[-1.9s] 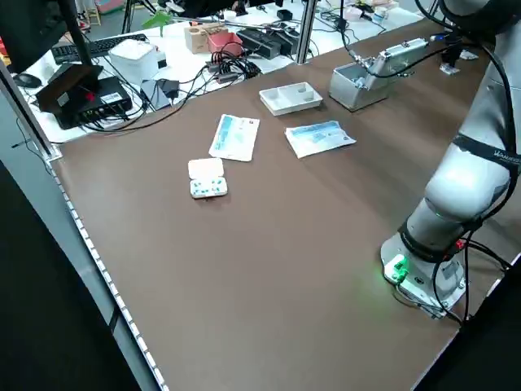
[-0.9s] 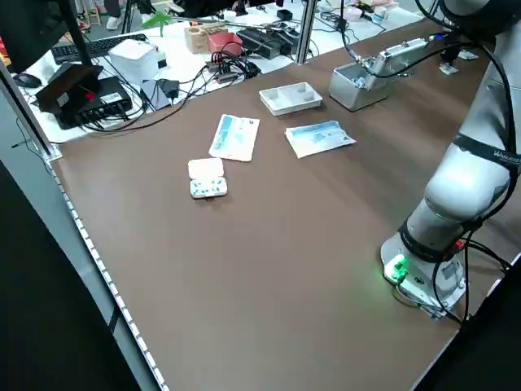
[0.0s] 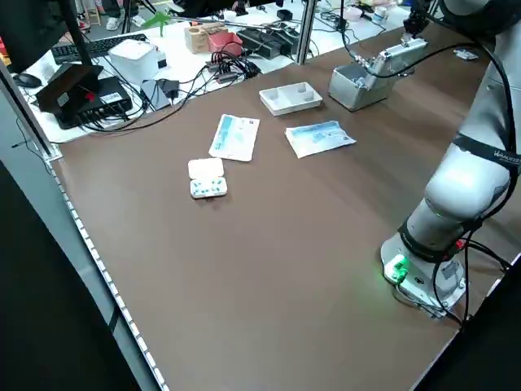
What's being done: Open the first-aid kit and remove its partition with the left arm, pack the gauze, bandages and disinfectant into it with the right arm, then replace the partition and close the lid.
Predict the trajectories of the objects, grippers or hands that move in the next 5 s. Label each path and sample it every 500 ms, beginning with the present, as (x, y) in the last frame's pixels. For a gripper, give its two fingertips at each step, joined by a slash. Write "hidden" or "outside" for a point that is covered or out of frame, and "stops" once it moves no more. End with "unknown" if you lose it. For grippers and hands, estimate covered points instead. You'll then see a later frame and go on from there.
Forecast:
small white-blue packet: (406, 40) (384, 44) (368, 54) (359, 71) (358, 77) (358, 80) stops
right gripper: (408, 35)/(413, 37) (386, 40)/(390, 42) (370, 48)/(374, 50) (363, 62)/(368, 64) (372, 51)/(379, 54) (385, 35)/(395, 38) (396, 20)/(409, 24) outside outside outside (456, 54)/(465, 58)

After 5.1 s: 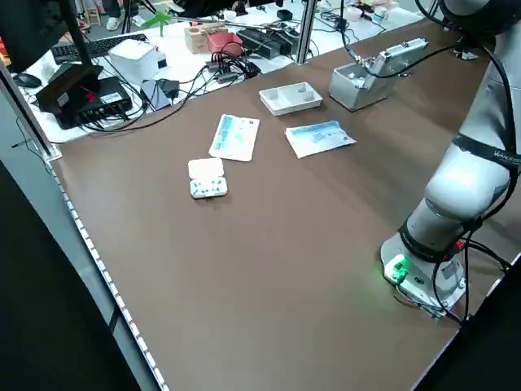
small white-blue packet: (466, 55) (455, 51) (444, 47) (423, 40) (401, 33) (383, 48) (364, 63) (361, 69) (359, 75) stops
left gripper: outside outside outside outside outside outside outside outside (287, 31)/(309, 26) (283, 59)/(305, 54) (282, 81)/(302, 76)
right gripper: (456, 54)/(465, 58) (447, 49)/(454, 52) (439, 44)/(443, 46) (419, 36)/(424, 37) (398, 27)/(403, 28) (381, 42)/(386, 44) (364, 57)/(369, 59) (362, 58)/(370, 62) (359, 59)/(370, 65) outside outside

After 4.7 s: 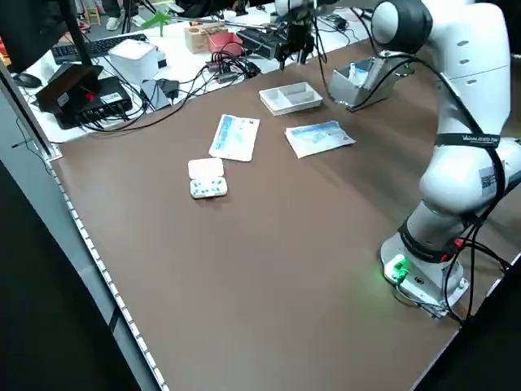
white partition tray: (291, 99) (291, 99) (291, 99) (291, 99) (291, 99) (291, 99) (290, 98) (294, 88) (303, 66) (319, 59) (339, 61)
left gripper: (282, 69)/(303, 64) (282, 87)/(302, 81) (282, 97)/(300, 91) (282, 100)/(298, 95) (284, 102)/(294, 98) (285, 104)/(291, 101) (286, 104)/(289, 102) (290, 93)/(293, 92) (299, 72)/(302, 71) (315, 64)/(319, 63) (336, 64)/(339, 64)

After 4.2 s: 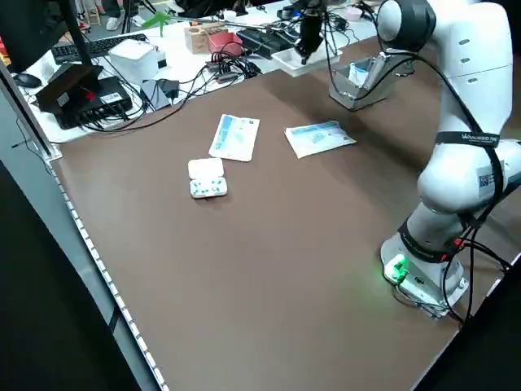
white partition tray: (307, 58) (327, 60) (347, 62) (366, 64) (367, 64) stops
left gripper: (303, 64)/(306, 63) (324, 64)/(327, 63) (344, 65)/(348, 64) (364, 65)/(367, 65) (366, 68)/(369, 67) stops

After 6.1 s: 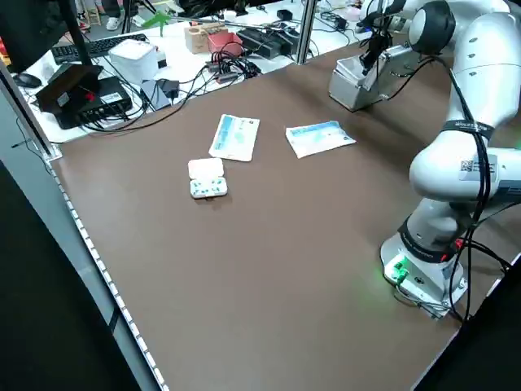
left gripper: (364, 75)/(367, 73) (364, 76)/(367, 75) (364, 78)/(367, 76) (364, 79)/(367, 78) (363, 81)/(366, 79) (362, 82)/(365, 80) (360, 83)/(364, 82) (362, 77)/(367, 75) (366, 63)/(374, 60) (370, 48)/(380, 44) (392, 36)/(400, 33)

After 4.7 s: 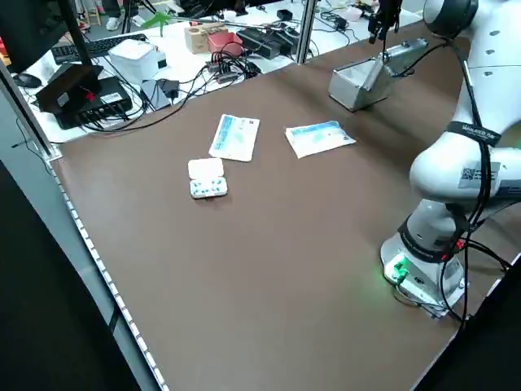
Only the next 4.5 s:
silver first-aid kit lid: (396, 63) (396, 63) (395, 62) (393, 61) (388, 61) (376, 64) (368, 66) stops
left gripper: (371, 43)/(383, 39) (402, 32)/(409, 30) (402, 38)/(409, 36) (399, 45)/(406, 43) (395, 47)/(401, 46) (385, 39)/(390, 37) (376, 24)/(381, 22) (371, 8)/(376, 7) outside outside

